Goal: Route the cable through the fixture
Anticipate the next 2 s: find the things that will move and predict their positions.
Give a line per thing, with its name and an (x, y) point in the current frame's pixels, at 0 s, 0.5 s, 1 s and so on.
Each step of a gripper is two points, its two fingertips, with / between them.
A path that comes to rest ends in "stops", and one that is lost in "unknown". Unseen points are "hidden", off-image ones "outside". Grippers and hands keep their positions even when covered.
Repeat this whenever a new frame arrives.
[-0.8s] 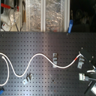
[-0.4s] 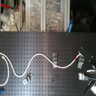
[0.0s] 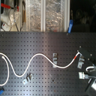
white cable with red band: (41, 64) (40, 63) (39, 62) stops
robot's right gripper: (92, 66)/(92, 65) (86, 59)/(87, 58) (79, 60)/(80, 59) (79, 60)/(79, 59) (76, 59)/(77, 59)

